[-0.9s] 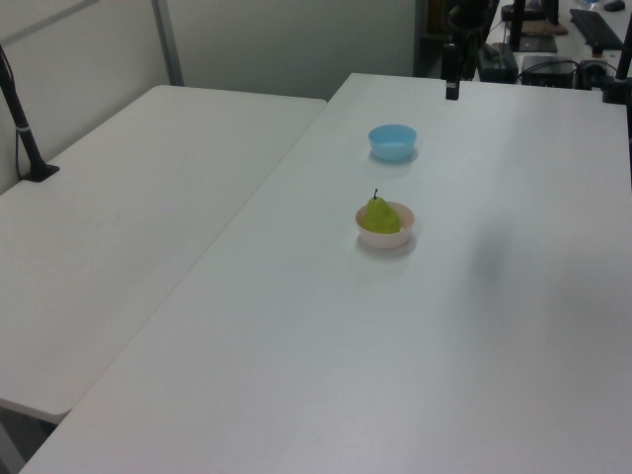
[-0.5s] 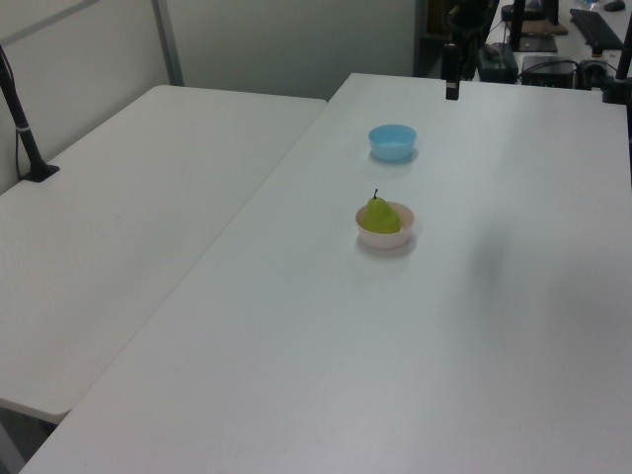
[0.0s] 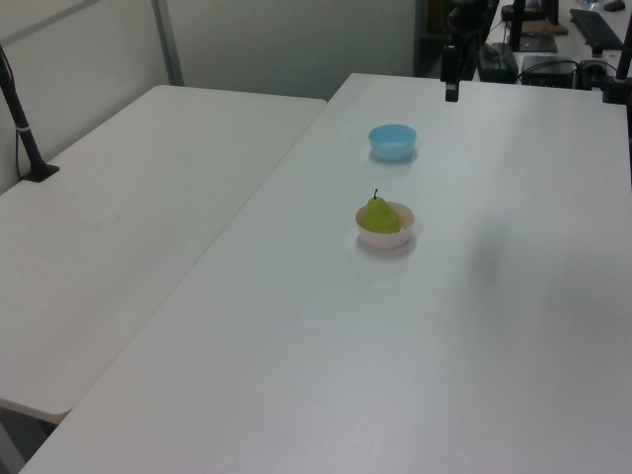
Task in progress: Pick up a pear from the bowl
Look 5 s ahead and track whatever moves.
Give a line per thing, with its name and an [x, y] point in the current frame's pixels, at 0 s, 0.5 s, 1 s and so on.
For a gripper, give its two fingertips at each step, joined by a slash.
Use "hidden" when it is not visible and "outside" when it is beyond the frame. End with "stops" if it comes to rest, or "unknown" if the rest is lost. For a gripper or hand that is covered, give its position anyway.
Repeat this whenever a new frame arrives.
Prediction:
green pear: [381, 218] [381, 218] [381, 218] [381, 218] [381, 218] [381, 218] [378, 215] [379, 202] [386, 178] [393, 164] [393, 170]
gripper: [466, 80]/[452, 101] [439, 105]/[428, 126] [411, 153]/[403, 177] [394, 186]/[387, 211] [388, 201]/[382, 226] [389, 210]/[383, 232] [388, 214]/[383, 231] [385, 198]/[379, 216] [393, 174]/[387, 190] [405, 156]/[398, 171] [400, 165]/[392, 180]

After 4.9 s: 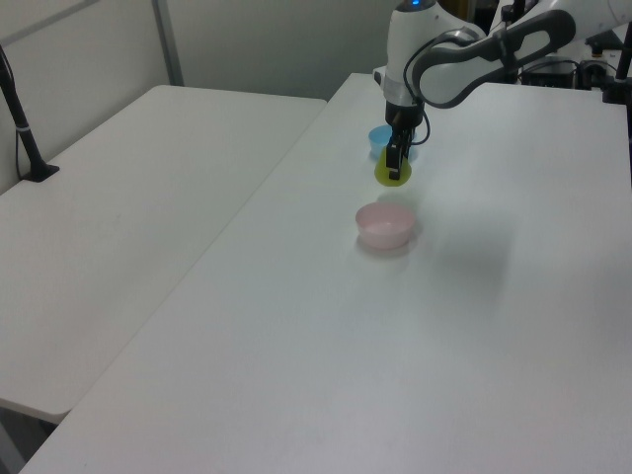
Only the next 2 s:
gripper: [403, 162]/[395, 178] [403, 168]/[395, 185] [401, 152]/[389, 174] [415, 124]/[403, 146] [442, 96]/[430, 118]

